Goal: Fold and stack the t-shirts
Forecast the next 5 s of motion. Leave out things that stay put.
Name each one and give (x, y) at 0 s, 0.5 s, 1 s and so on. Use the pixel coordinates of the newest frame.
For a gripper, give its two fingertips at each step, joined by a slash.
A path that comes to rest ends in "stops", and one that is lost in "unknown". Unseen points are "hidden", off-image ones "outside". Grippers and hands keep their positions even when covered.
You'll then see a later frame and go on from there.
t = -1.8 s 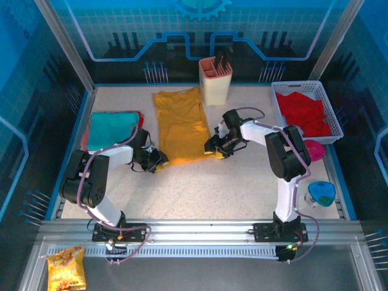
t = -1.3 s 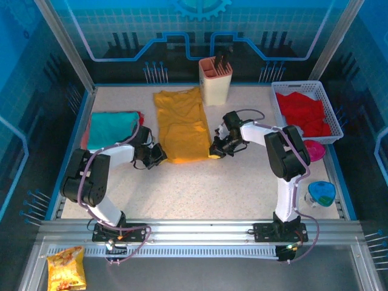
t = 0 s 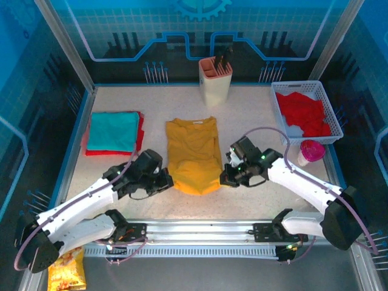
mustard yellow t-shirt: (193, 156) (193, 146) (192, 142) (192, 137) (192, 135) (193, 135) stops
robot's left gripper: (172, 184)/(172, 184) (173, 153)/(173, 153) (170, 133)/(170, 132) (171, 124)/(171, 124) (163, 123)/(170, 117) (181, 119)/(188, 113) (188, 126)/(194, 120) (178, 119)/(184, 113) (188, 137)/(193, 130) (182, 148)/(188, 142) (161, 140)/(169, 133)
robot's right gripper: (221, 184)/(221, 184) (217, 150)/(218, 150) (214, 129)/(215, 129) (211, 120)/(212, 120) (203, 112)/(216, 119) (196, 121)/(208, 128) (187, 142)/(197, 149) (188, 137)/(198, 145) (192, 133)/(202, 142) (202, 139)/(211, 149) (206, 138)/(215, 148)

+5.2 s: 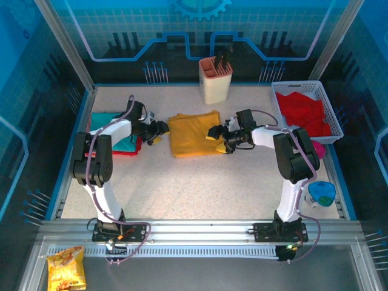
mustard yellow t-shirt: (196, 135) (196, 135) (195, 135) (194, 135) (193, 136) (165, 130) (138, 129) (127, 119) (122, 123) (115, 127) (114, 127)
robot's left gripper: (161, 139)/(169, 133) (170, 139)/(178, 134) (173, 139)/(179, 134) (179, 141)/(183, 138) (174, 139)/(175, 139) (154, 125)/(155, 125) (131, 121)/(132, 121) (119, 109)/(120, 109) (111, 113)/(112, 113) (94, 121)/(95, 122) (81, 120)/(103, 124)
robot's right gripper: (207, 138)/(216, 148) (207, 138)/(216, 148) (208, 137)/(216, 148) (208, 137)/(217, 148) (209, 133)/(218, 142) (211, 129)/(221, 137) (211, 131)/(221, 139) (207, 134)/(218, 141) (206, 136)/(217, 143) (203, 137)/(214, 144) (201, 139)/(213, 145)

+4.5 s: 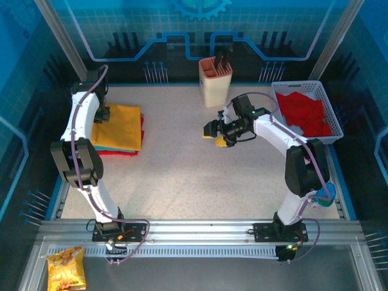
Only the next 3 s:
robot's left gripper: (94, 121)/(95, 122) (80, 120)/(103, 123) (101, 108)/(124, 111) (138, 123)/(159, 121) (137, 135)/(157, 137) (129, 135)/(148, 136) (127, 136)/(146, 136)
robot's right gripper: (203, 137)/(214, 144) (201, 139)/(213, 145) (202, 140)/(213, 146) (207, 139)/(222, 144) (237, 134)/(257, 132) (250, 140)/(271, 137) (252, 137)/(273, 135)

